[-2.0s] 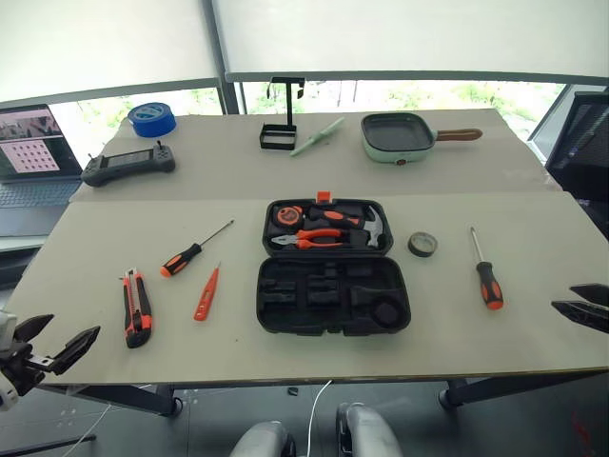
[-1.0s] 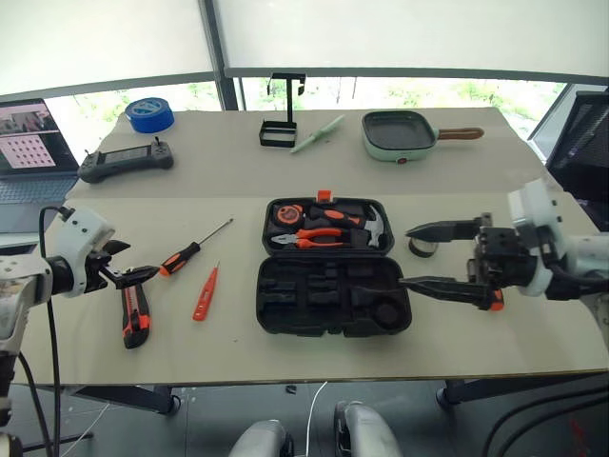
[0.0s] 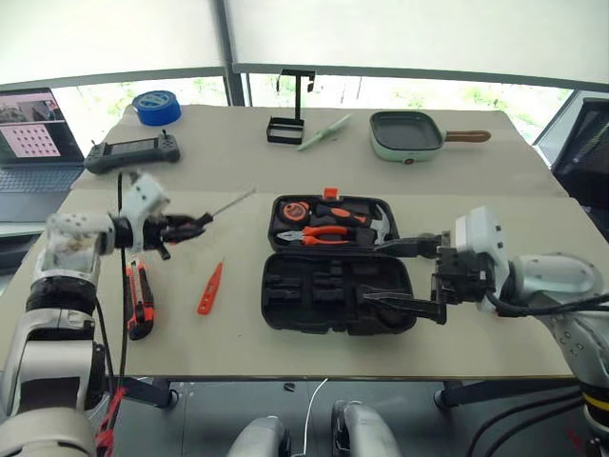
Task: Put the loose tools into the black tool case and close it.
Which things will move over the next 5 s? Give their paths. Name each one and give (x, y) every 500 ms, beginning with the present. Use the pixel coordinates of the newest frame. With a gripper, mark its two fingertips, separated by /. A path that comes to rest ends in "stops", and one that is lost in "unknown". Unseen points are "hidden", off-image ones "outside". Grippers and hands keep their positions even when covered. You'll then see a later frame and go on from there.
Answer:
orange and black screwdriver: (206, 219) (307, 259) (318, 263) (323, 263) (324, 264) (324, 266) (324, 266) (326, 267) (324, 268) (318, 268) (318, 268)
orange and black screwdriver: hidden (486, 272) (494, 275) (495, 276) (497, 277) (497, 277) (497, 277) (499, 279) (493, 277) (485, 273) (485, 273)
left gripper: (198, 220)/(206, 230) (284, 258)/(285, 266) (295, 264)/(297, 271) (316, 261)/(316, 268) (316, 261)/(316, 267) (317, 261)/(316, 268) (326, 261)/(324, 267) (319, 263)/(317, 268) (317, 240)/(316, 264) (305, 211)/(307, 256) (309, 225)/(312, 269)
right gripper: (373, 248)/(363, 296) (405, 260)/(390, 303) (406, 256)/(388, 298) (405, 263)/(386, 305) (404, 262)/(385, 304) (404, 262)/(385, 304) (405, 261)/(385, 302) (407, 261)/(386, 302) (465, 266)/(434, 290) (536, 271)/(493, 276) (494, 281)/(471, 283)

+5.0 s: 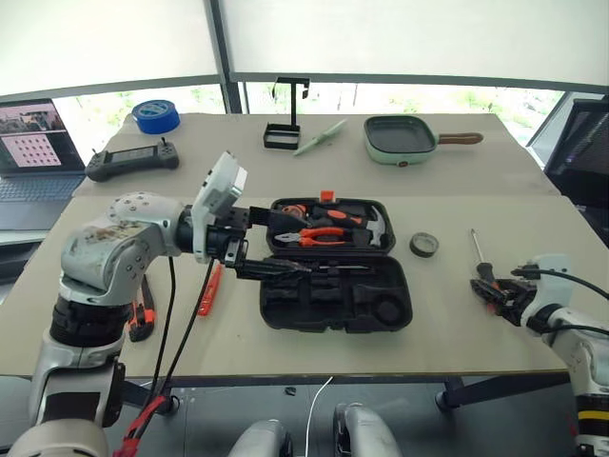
orange and black screwdriver: (485, 273) (441, 214) (374, 256) (344, 275) (343, 276) (341, 277) (341, 277) (351, 278) stops
orange voltage tester pen: (210, 289) (203, 293) (206, 291) (206, 291) (206, 291) (203, 293) (199, 295) (213, 287) (207, 290) (215, 276) (250, 225)
orange and black utility knife: (141, 303) (132, 309) (136, 307) (136, 306) (135, 307) (132, 308) (126, 312) (143, 300) (136, 306) (140, 303) (141, 302)
left gripper: (309, 225)/(312, 269) (282, 256)/(280, 299) (284, 251)/(285, 295) (284, 246)/(285, 290) (283, 245)/(283, 288) (284, 241)/(285, 283) (236, 240)/(248, 274) (130, 281)/(163, 306) (186, 271)/(214, 283) (211, 276)/(215, 284) (240, 225)/(245, 235)
right gripper: (494, 281)/(471, 283) (459, 221)/(443, 232) (392, 252)/(388, 268) (353, 243)/(350, 280) (338, 255)/(337, 267) (322, 268)/(324, 274) (329, 204)/(329, 210) (341, 249)/(346, 305) (338, 249)/(340, 303) (339, 248)/(335, 302) (355, 267)/(351, 317)

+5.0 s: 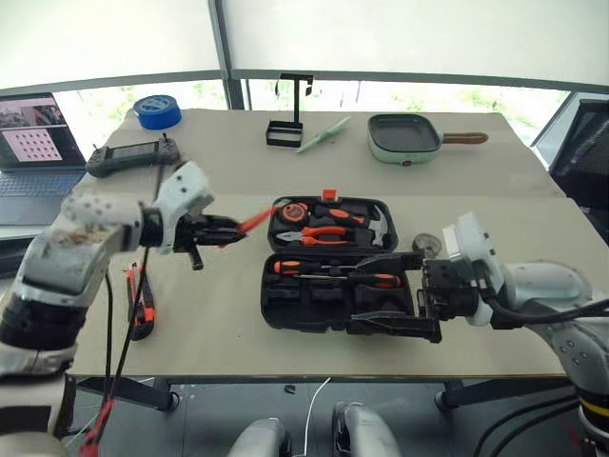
orange voltage tester pen: (250, 225) (304, 282) stops
left gripper: (240, 225)/(245, 235) (291, 276)/(290, 285) (296, 281)/(294, 289) (303, 251)/(302, 266) (310, 268)/(309, 274) (310, 279)/(308, 284) (309, 275)/(307, 281) (310, 273)/(307, 279) (244, 296)/(253, 303) (78, 337)/(118, 350) (89, 309)/(131, 311)
right gripper: (355, 267)/(351, 317) (367, 263)/(356, 309) (371, 259)/(357, 302) (371, 261)/(355, 304) (373, 260)/(358, 302) (371, 261)/(356, 303) (369, 262)/(354, 303) (368, 260)/(353, 300) (358, 258)/(348, 303) (334, 257)/(337, 310) (325, 268)/(332, 323)

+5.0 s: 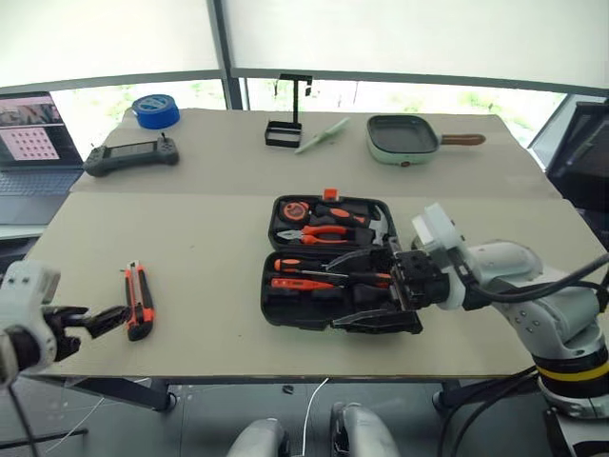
black tool case: (334, 265) (321, 265) (325, 265) (328, 265) (328, 265) (327, 264) (334, 264) stops
orange and black screwdriver: (318, 266) (305, 266) (309, 266) (313, 266) (313, 266) (311, 265) (318, 265) stops
orange and black screwdriver: (350, 276) (337, 275) (341, 276) (344, 276) (344, 276) (344, 275) (350, 275) stops
orange voltage tester pen: (304, 285) (291, 286) (295, 285) (300, 285) (300, 285) (298, 284) (305, 284) stops
orange and black utility knife: (139, 302) (117, 312) (124, 308) (131, 303) (135, 285) (277, 256) (303, 292) (313, 302) stops
black tape roll: (425, 246) (409, 242) hidden hidden hidden (419, 244) (425, 245) stops
left gripper: (89, 309)/(131, 311) (135, 292)/(155, 298) (131, 291)/(151, 298) (128, 289)/(147, 297) (133, 281)/(150, 285) (272, 248)/(267, 272) (293, 280)/(286, 300) (304, 289)/(299, 309) (309, 291)/(305, 325) (304, 282)/(301, 314) (296, 285)/(293, 298)
right gripper: (325, 268)/(332, 323) (322, 259)/(321, 311) (319, 262)/(318, 314) (317, 266)/(315, 316) (321, 266)/(319, 315) (357, 274)/(348, 320) (369, 277)/(353, 322) (378, 286)/(364, 333) (382, 285)/(367, 332) stops

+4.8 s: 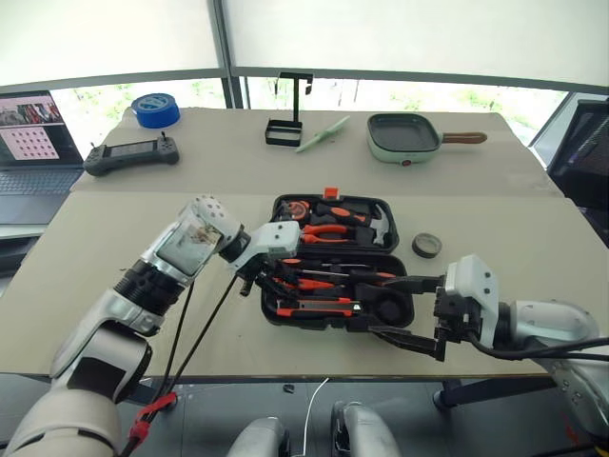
black tape roll: (426, 246) (426, 246) (432, 248) (428, 247) (428, 247) (428, 247) (427, 246) (427, 246) (419, 246) (410, 249) (401, 252)
left gripper: (298, 281)/(296, 298) (293, 292)/(289, 298) (306, 290)/(303, 296) (280, 302)/(276, 308) (285, 304)/(281, 309) (301, 286)/(297, 291) (302, 265)/(298, 290) (304, 245)/(298, 289) (306, 242)/(300, 291) (309, 250)/(301, 299) (311, 259)/(303, 307)
right gripper: (383, 283)/(368, 328) (382, 284)/(367, 329) (380, 288)/(364, 332) (378, 291)/(365, 337) (378, 290)/(365, 336) (378, 289)/(364, 335) (410, 277)/(393, 317) (442, 264)/(422, 299) (448, 242)/(427, 270) (425, 249)/(410, 268) (402, 255)/(394, 265)

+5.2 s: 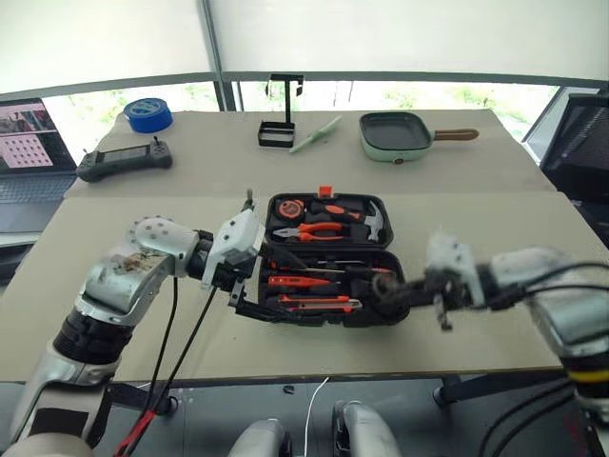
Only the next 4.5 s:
black tool case: (332, 262) (336, 262) (336, 262) (336, 262) (339, 263) (347, 266) (350, 273) (345, 288) (341, 295) (341, 296)
orange and black screwdriver: (316, 263) (320, 263) (320, 263) (320, 263) (323, 264) (330, 269) (332, 276) (327, 289) (324, 295) (324, 296)
orange and black screwdriver: (347, 272) (351, 273) (351, 273) (351, 273) (355, 273) (363, 275) (367, 283) (361, 300) (358, 308) (358, 309)
orange voltage tester pen: (303, 281) (305, 281) (305, 281) (305, 281) (309, 283) (320, 290) (322, 298) (312, 311) (308, 318) (307, 319)
orange and black utility knife: (314, 305) (317, 305) (317, 305) (317, 305) (322, 307) (336, 313) (338, 322) (326, 338) (321, 346) (321, 348)
black tape roll: (385, 287) (392, 301) (389, 304) (389, 304) (395, 305) (407, 302) (411, 313) (405, 335) (402, 346) (402, 348)
left gripper: (307, 267)/(302, 318) (305, 269)/(300, 320) (305, 269)/(300, 320) (254, 248)/(261, 275) (265, 267)/(265, 276) (271, 293)/(269, 297) (266, 293)/(265, 298) (265, 304)/(264, 309) (255, 307)/(253, 311) (276, 254)/(275, 260)
right gripper: (388, 289)/(383, 299) (391, 306)/(385, 316) (387, 304)/(382, 330) (418, 271)/(411, 285) (399, 263)/(397, 270) (405, 263)/(404, 267) (428, 266)/(427, 270) (421, 297)/(420, 302) (426, 310)/(425, 315) (404, 246)/(405, 253)

